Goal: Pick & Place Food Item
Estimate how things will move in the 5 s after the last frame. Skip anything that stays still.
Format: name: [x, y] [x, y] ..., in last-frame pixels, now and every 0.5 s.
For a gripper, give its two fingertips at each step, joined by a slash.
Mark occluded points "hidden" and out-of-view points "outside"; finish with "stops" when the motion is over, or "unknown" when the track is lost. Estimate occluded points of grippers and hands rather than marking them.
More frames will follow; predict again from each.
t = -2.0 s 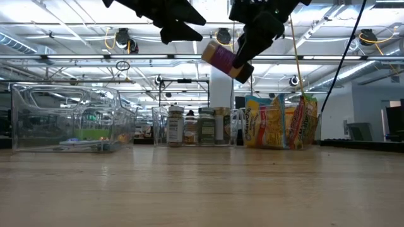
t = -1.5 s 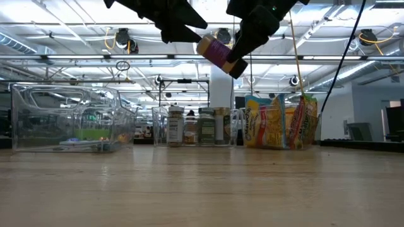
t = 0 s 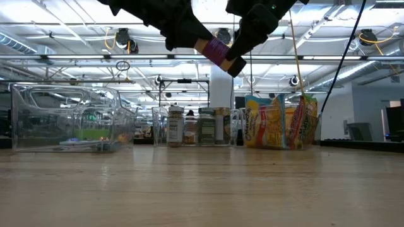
spice bottle with purple label: [220, 55] [218, 45] hidden [210, 0] [212, 0] hidden hidden [209, 0] [207, 0] [207, 0] hidden
robot's left gripper: [209, 46]/[212, 37] [204, 35]/[208, 26] outside outside outside outside outside outside [198, 5]/outside [198, 6]/outside [200, 4]/outside
robot's right gripper: [227, 60]/[225, 63] [237, 35]/[236, 40] outside/[241, 8] outside/[241, 20] outside/[237, 15] outside/[228, 5] outside outside/[223, 0] outside/[220, 8] outside/[220, 6] outside

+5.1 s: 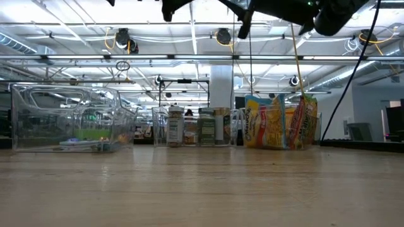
spice bottle with purple label: hidden [193, 0] [199, 23] [190, 54] [200, 73] [216, 90] [223, 111] hidden hidden hidden hidden
robot's left gripper: outside outside outside outside outside outside outside [164, 3]/outside [165, 5]/outside [165, 5]/outside outside
robot's right gripper: outside outside [209, 4]/[212, 18] [197, 40]/[201, 49] [199, 63]/[204, 69] [216, 77]/[222, 81] [220, 97]/[226, 99] [223, 108]/[229, 110] [222, 109]/[228, 110] [219, 106]/[227, 108] [215, 48]/[221, 52]

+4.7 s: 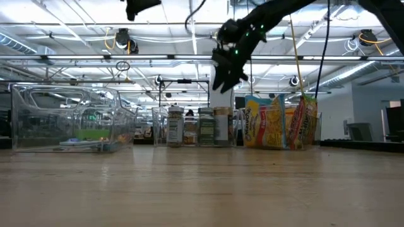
robot's left gripper: [163, 2]/outside outside outside [109, 33]/[111, 27] [114, 39]/[115, 34] [114, 58]/[116, 53] [115, 61]/[117, 56] [115, 75]/[117, 71] [115, 78]/[117, 73] [115, 74]/[117, 69] [104, 33]/[102, 26]
robot's right gripper: [215, 91]/[223, 94] [224, 25]/[228, 29] [258, 7]/[258, 8] [274, 51]/[274, 51] [294, 67]/[294, 67] [302, 92]/[302, 92] [301, 85]/[301, 85] [301, 90]/[301, 90] [301, 90]/[301, 90] [301, 86]/[301, 86] [304, 65]/[304, 65]

